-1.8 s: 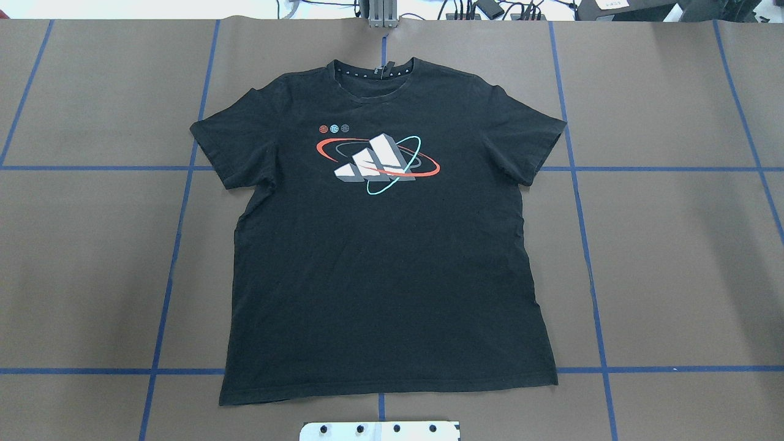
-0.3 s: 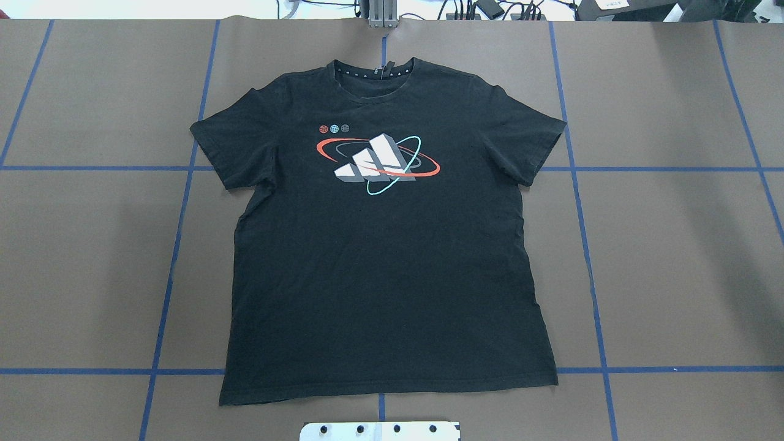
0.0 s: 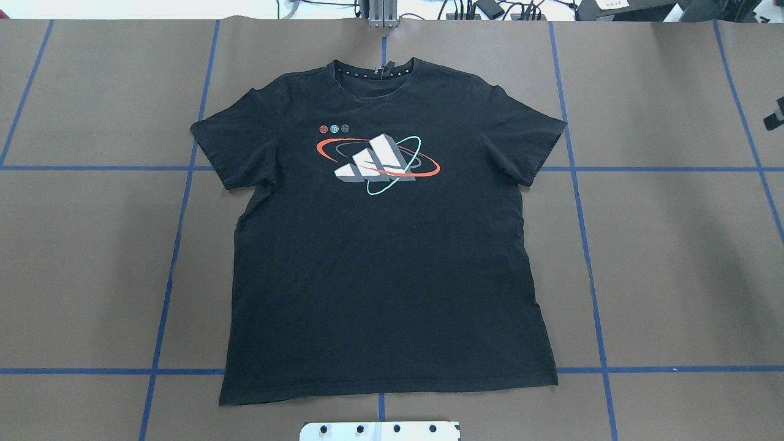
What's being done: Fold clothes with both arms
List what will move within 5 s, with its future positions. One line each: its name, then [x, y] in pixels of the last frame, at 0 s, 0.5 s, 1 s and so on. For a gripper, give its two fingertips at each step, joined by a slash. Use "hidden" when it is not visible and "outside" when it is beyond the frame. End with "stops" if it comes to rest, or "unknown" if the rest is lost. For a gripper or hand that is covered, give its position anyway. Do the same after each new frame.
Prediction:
robot's right gripper: [771, 128]/outside [685, 101]/[723, 98] [591, 91]/[631, 88] [547, 102]/[585, 98] [544, 113]/[580, 109] [547, 121]/[577, 117] [548, 126]/[574, 123] [549, 129]/[572, 127] [557, 129]/[563, 128] [558, 118]/[559, 118] [530, 95]/[530, 95]

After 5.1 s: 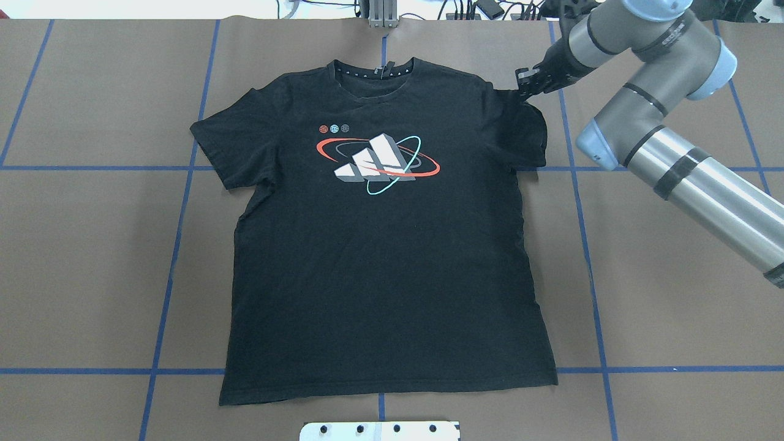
robot's right gripper: [516, 99]/[516, 99] [445, 108]/[446, 108] [436, 101]/[436, 101] [415, 108]/[416, 108] [394, 106]/[419, 105] [417, 66]/[458, 67] [470, 90]/[508, 88] [470, 119]/[505, 116] [474, 129]/[498, 127] [481, 129]/[482, 129] [463, 128]/[464, 128]

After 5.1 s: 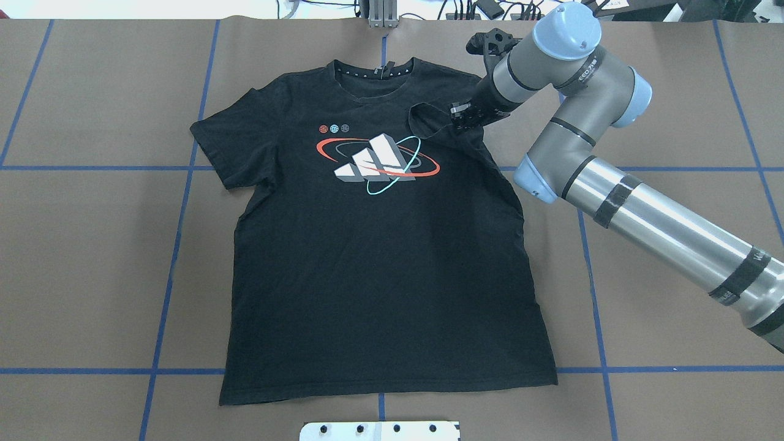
robot's left gripper: outside outside outside outside/[36, 46] [97, 64]/[131, 67] [160, 92]/[193, 93] [184, 119]/[215, 121] [186, 123]/[215, 124] stops
robot's right gripper: [456, 132]/[457, 132] [428, 159]/[431, 159] [413, 159]/[446, 154] [437, 113]/[475, 112] [453, 83]/[492, 86] stops

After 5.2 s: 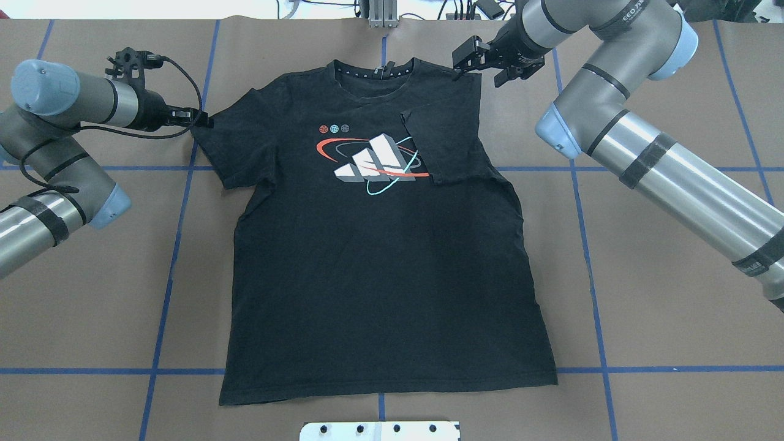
robot's left gripper: [191, 123]/[213, 124] [192, 124]/[212, 125] [193, 125]/[212, 126] [194, 127]/[214, 128] [198, 128]/[213, 128] [208, 126]/[208, 126] [234, 114]/[235, 113] [295, 129]/[296, 128] [325, 132]/[326, 132] [337, 120]/[337, 119] [339, 113]/[339, 113]

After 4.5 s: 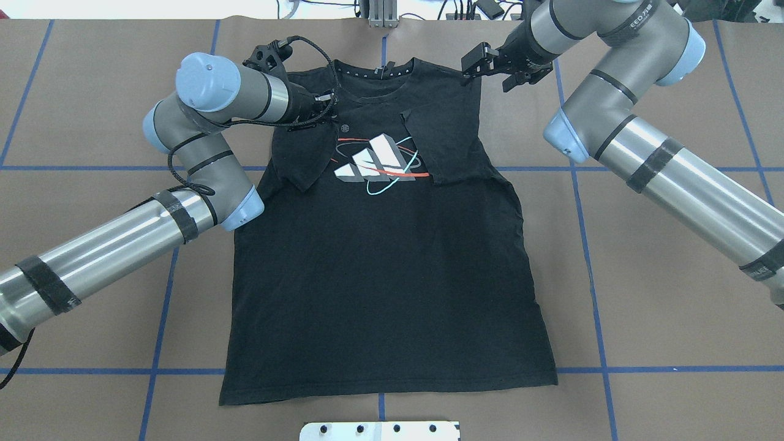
robot's left gripper: [337, 119]/[337, 119] [339, 113]/[340, 113] [344, 106]/[345, 106] [347, 99]/[347, 99] [341, 101]/[357, 92] [333, 103]/[367, 84] [276, 123]/[309, 103] [191, 170]/[223, 150] [173, 209]/[206, 191] [182, 219]/[215, 202] [186, 219]/[219, 203]
robot's right gripper: [463, 83]/[502, 88] [466, 85]/[505, 90] [467, 86]/[505, 91] [467, 86]/[506, 91] [468, 86]/[506, 92] [470, 88]/[508, 94] [497, 116]/[534, 123] [534, 151]/[572, 164] [527, 237]/[567, 249] [512, 328]/[554, 334] [527, 351]/[570, 356]

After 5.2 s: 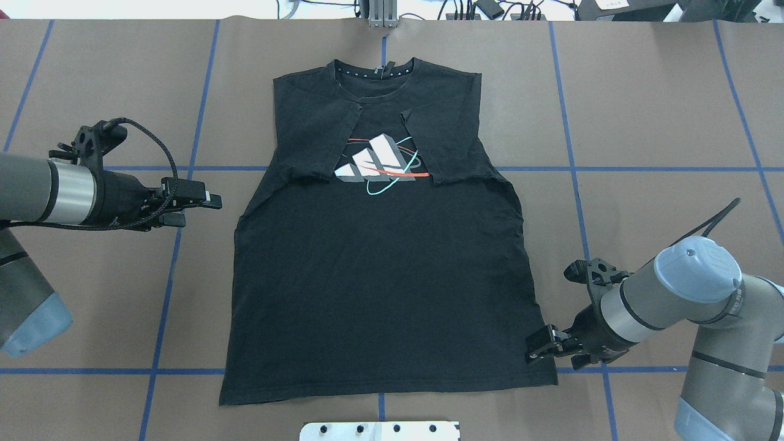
robot's right gripper: [528, 359]/[571, 363] [526, 367]/[566, 370] [529, 368]/[561, 370] [531, 369]/[560, 371] [531, 371]/[559, 373] [534, 372]/[558, 374] [544, 374]/[553, 375] [547, 379]/[556, 379] [548, 382]/[556, 383] [551, 381]/[552, 381] [549, 366]/[550, 366]

